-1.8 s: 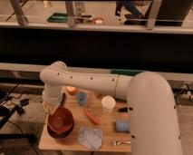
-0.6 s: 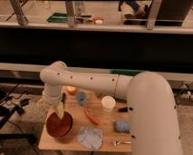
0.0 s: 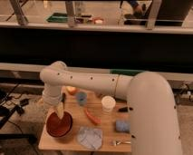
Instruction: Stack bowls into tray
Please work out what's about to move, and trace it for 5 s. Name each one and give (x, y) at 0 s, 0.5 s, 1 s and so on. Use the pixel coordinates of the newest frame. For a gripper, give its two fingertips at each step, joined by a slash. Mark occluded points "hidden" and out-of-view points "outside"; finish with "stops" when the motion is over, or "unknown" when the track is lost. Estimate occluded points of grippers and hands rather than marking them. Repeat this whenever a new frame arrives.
robot's right gripper: (59, 117)/(38, 108) (59, 117)/(38, 108) (59, 117)/(38, 108) (59, 117)/(38, 108) (59, 117)/(38, 108) (62, 118)/(42, 107) (62, 126)/(42, 112) (62, 131)/(42, 117) (62, 131)/(42, 118) (66, 141)/(47, 125) (69, 144)/(53, 126)

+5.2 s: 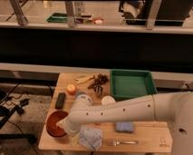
robot's right gripper: (71, 144)/(56, 126) (73, 144)/(58, 125) (73, 144)/(58, 125) (72, 145)/(58, 126) (71, 145)/(57, 126) (71, 144)/(58, 127) (67, 141)/(60, 131) (67, 140)/(61, 132) (65, 136)/(64, 135) stops

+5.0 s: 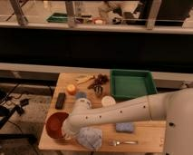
red bowl: (59, 125) (58, 125) (56, 125) (54, 124) (52, 124) (52, 120) (59, 114) (69, 108) (69, 106) (75, 100) (86, 92)
dark-rimmed bowl: (59, 127) (58, 127) (57, 127) (54, 127) (53, 126) (52, 123) (59, 116) (69, 110) (69, 108) (75, 101) (87, 93)
robot's right gripper: (64, 136)/(63, 135) (64, 136)/(63, 135) (62, 135)/(61, 134) (60, 135)/(59, 134) (58, 135)/(57, 133) (58, 132)/(57, 130) (66, 125)/(65, 124) (75, 120)/(74, 118) (73, 119)/(72, 118) (80, 111)/(79, 109) (91, 103)/(90, 102)

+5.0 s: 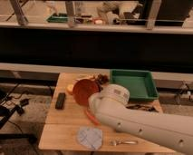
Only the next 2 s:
red bowl: (86, 92) (99, 88) (98, 88) (104, 84) (112, 80)
dark-rimmed bowl: (87, 93) (99, 89) (98, 89) (104, 85) (113, 81)
robot's right gripper: (91, 103)/(90, 102) (102, 98)/(101, 97) (101, 99)/(101, 97) (106, 94)/(106, 93) (113, 90)/(113, 89)

